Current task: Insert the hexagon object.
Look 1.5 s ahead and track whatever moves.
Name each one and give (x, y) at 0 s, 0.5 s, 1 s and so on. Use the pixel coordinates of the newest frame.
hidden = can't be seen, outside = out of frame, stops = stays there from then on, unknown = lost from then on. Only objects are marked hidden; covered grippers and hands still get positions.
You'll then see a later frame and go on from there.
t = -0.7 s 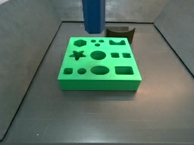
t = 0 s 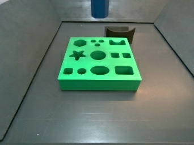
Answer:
blue hexagonal peg: (100, 7) (90, 15) (84, 19) (79, 23)

